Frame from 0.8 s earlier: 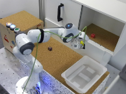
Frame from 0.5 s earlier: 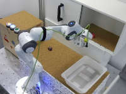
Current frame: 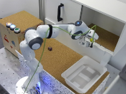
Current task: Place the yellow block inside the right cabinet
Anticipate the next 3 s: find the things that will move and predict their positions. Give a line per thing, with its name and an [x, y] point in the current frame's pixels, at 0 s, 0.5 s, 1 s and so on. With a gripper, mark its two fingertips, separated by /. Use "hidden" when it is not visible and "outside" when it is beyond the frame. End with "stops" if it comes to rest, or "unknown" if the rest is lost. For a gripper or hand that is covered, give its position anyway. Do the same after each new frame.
yellow block: [91, 40] [98, 41] [98, 40] stops
gripper: [93, 39]/[91, 38] [100, 39]/[97, 39] [102, 40]/[99, 39] [101, 38]/[98, 37] [101, 38]/[98, 37] [103, 38]/[96, 36] [99, 40]/[92, 38]

